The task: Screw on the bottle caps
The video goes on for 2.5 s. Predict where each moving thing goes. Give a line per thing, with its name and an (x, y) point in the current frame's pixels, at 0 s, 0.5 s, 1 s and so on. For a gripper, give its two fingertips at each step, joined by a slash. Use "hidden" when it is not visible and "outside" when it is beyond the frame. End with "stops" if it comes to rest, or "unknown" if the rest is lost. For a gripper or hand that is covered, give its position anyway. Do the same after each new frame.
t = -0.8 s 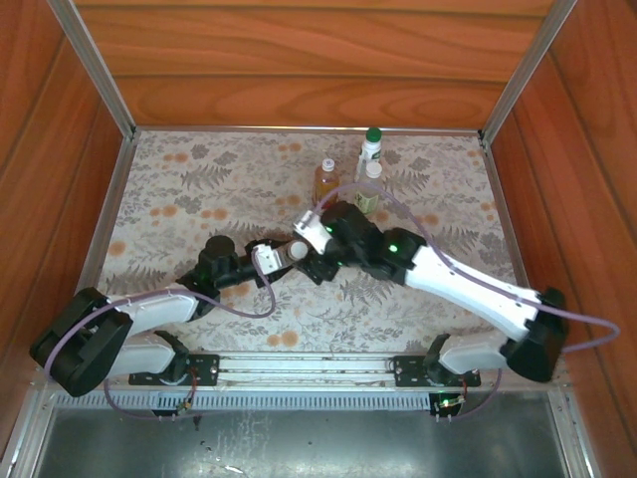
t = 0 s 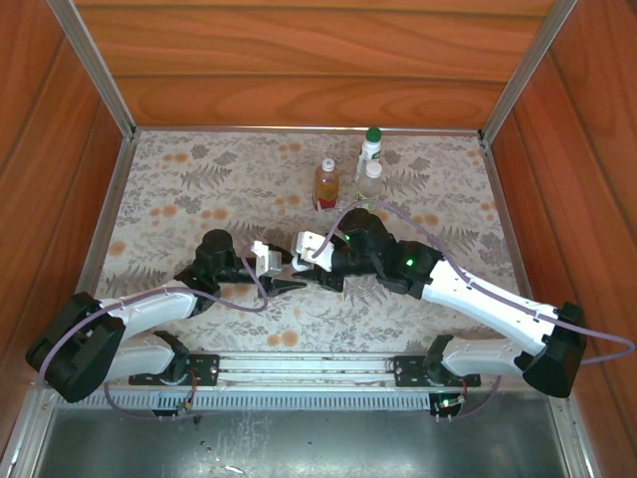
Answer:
small clear bottle with white cap: (303, 264) (307, 255) stops
robot's left gripper: (306, 262)/(305, 283) (292, 247)/(302, 283) (267, 245)/(288, 275) (245, 226)/(274, 249) (179, 205)/(216, 213) (170, 213)/(205, 214)
robot's right gripper: (294, 275)/(296, 258) (297, 258)/(303, 243) (302, 245)/(311, 234) (299, 248)/(320, 222) (371, 210)/(406, 199) (405, 214)/(438, 213)

